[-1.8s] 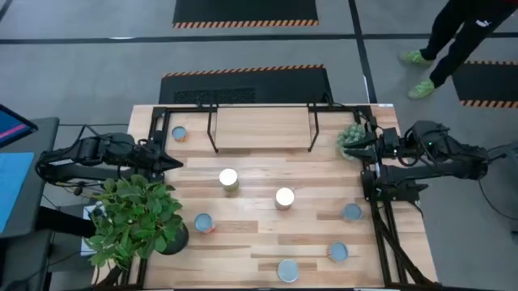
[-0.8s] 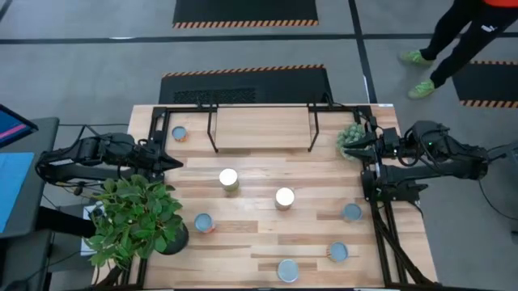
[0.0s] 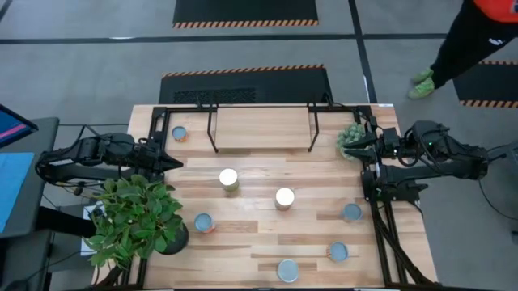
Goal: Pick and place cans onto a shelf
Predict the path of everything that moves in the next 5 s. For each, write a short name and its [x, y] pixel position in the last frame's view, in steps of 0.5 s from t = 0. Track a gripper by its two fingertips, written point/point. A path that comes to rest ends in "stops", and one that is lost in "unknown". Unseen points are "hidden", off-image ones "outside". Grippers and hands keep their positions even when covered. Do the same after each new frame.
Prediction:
robot's left gripper: [185, 165]/[185, 165] [185, 165]/[185, 165] [185, 165]/[185, 165] [185, 164]/[185, 164] [185, 159]/[185, 159] [188, 154]/[188, 154] [203, 158]/[203, 158] [202, 140]/[202, 140] [199, 137]/[199, 137] [193, 130]/[193, 130] [190, 129]/[193, 132]
robot's right gripper: [345, 152]/[344, 145] [345, 152]/[344, 145] [345, 152]/[344, 145] [345, 151]/[344, 145] [345, 151]/[344, 145] [344, 152]/[343, 146] [326, 155]/[326, 150] [304, 161]/[304, 155] [294, 169]/[294, 164] [312, 172]/[313, 167] [317, 174]/[318, 170]

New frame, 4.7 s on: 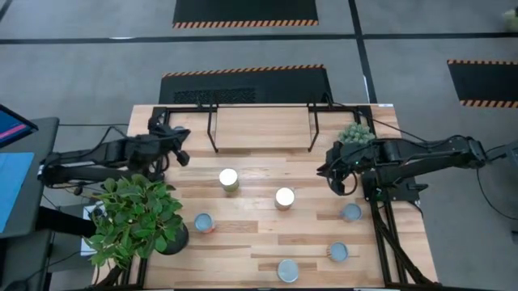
small orange can: [180, 134] hidden hidden hidden hidden hidden hidden [202, 102] [257, 106] [274, 117] [282, 130]
robot's left gripper: [190, 130]/[191, 131] [191, 130]/[194, 133] [187, 137]/[189, 139] [185, 138]/[188, 140] [178, 137]/[181, 139] [178, 138]/[181, 140] [178, 129]/[178, 129] [206, 100]/[206, 100] [262, 110]/[262, 110] [273, 124]/[273, 124] [283, 139]/[283, 139]

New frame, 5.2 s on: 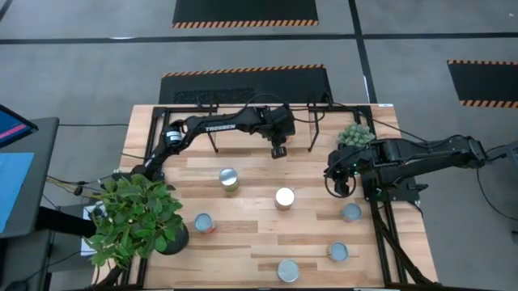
robot's left gripper: [284, 139]/[284, 139] [284, 137]/[284, 138] [284, 133]/[284, 136] [283, 151]/[283, 154] [283, 156]/[283, 158] [285, 155]/[285, 157] [285, 147]/[285, 149] [276, 149]/[276, 151] [278, 150]/[278, 153] [282, 156]/[282, 158] [286, 141]/[286, 143]

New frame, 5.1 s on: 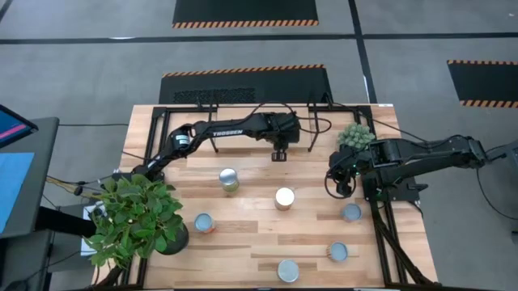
small orange can: hidden hidden [285, 135] [287, 134] [292, 134] [291, 134] [291, 134] [291, 134] [293, 135] [296, 135] [299, 134]
robot's left gripper: [287, 140]/[287, 143] [270, 131]/[270, 133] [273, 129]/[273, 129] [277, 132]/[277, 132] [275, 132]/[275, 132] [282, 131]/[282, 131] [280, 131]/[280, 131] [277, 129]/[277, 129] [278, 131]/[278, 131] [286, 135]/[286, 135] [280, 129]/[280, 130]

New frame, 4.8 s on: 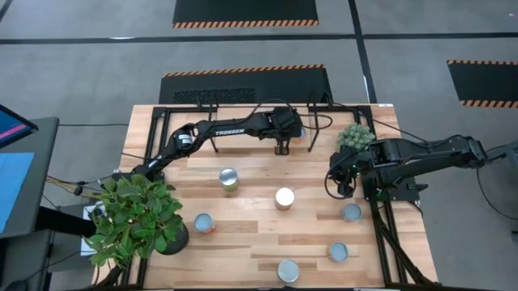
robot's left gripper: [289, 132]/[289, 132] [273, 125]/[273, 125] [260, 144]/[260, 144] [234, 154]/[234, 154] [223, 165]/[223, 166] [228, 158]/[228, 159] [231, 157]/[231, 160] [232, 165]/[231, 172] [236, 165]/[235, 172] stops

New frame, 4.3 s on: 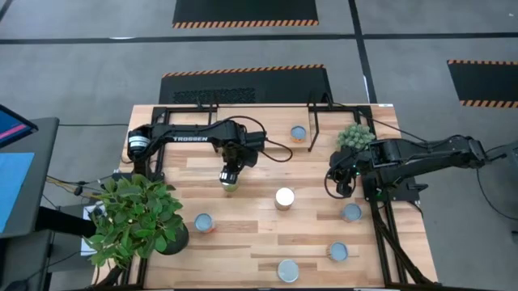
green can with silver lid: [229, 180] [229, 180] [229, 180] [229, 180] [235, 159] [240, 137] [239, 125] [236, 119] [234, 127] [233, 132] [235, 136]
robot's left gripper: [236, 165]/[234, 172] [237, 165]/[235, 172] [235, 167]/[233, 174] [233, 170]/[232, 173] [238, 160]/[238, 160] [239, 129]/[239, 129] [235, 110]/[235, 110] [230, 113]/[230, 113] [229, 120]/[229, 120] stops

